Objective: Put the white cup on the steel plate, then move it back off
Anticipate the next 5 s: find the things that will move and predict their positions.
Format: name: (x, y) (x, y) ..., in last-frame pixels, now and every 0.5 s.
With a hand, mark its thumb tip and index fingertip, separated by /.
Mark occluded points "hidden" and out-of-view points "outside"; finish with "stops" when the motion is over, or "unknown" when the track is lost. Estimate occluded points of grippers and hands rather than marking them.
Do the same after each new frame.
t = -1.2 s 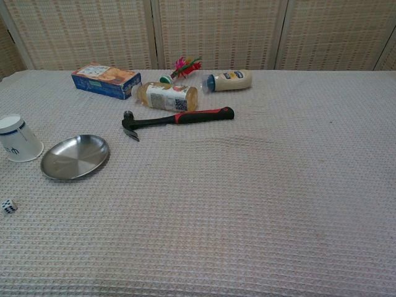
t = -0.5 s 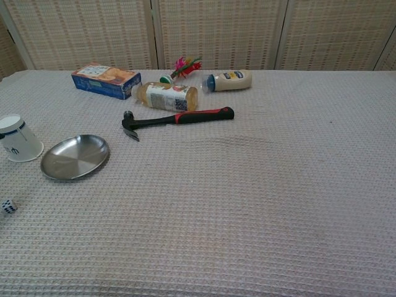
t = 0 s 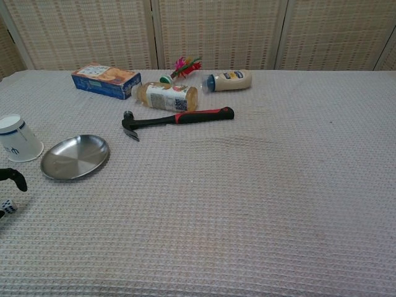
white die: (9, 207) (9, 207) (9, 203) (26, 172) (68, 153) (75, 156) (75, 157) (75, 157) (75, 157) (75, 157) hidden
white paper cup: (19, 139) (19, 139) (19, 139) (19, 139) (19, 139) (19, 139) (19, 139) (19, 139) (20, 136) (51, 131) (69, 138)
five-fingered robot hand: (4, 213)/(24, 189) (2, 215)/(16, 199) (6, 210)/(16, 198) (25, 178)/(32, 167) (62, 154)/(74, 139) (39, 136)/(59, 95) (6, 134)/(25, 87) (6, 136)/(25, 106) (12, 135)/(27, 113) (39, 127)/(54, 105) (61, 137)/(76, 115)

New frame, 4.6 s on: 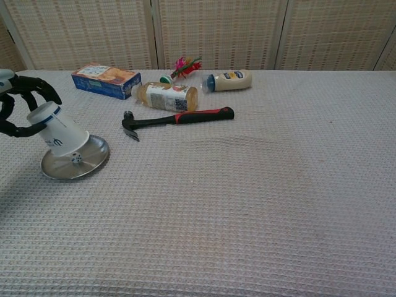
white die: (75, 157) hidden hidden hidden hidden hidden hidden (62, 162) (63, 156) stops
white paper cup: (58, 129) (72, 140) (61, 139) (59, 145) (55, 143) (54, 141) (54, 143) (50, 136) (29, 134) (3, 143) (2, 145)
five-fingered robot hand: (45, 126)/(61, 103) (66, 139)/(80, 118) (56, 137)/(71, 117) (56, 143)/(69, 123) (52, 141)/(65, 121) (51, 141)/(64, 121) (51, 141)/(65, 122) (45, 134)/(59, 114) (24, 131)/(34, 110) (0, 139)/(4, 119) outside

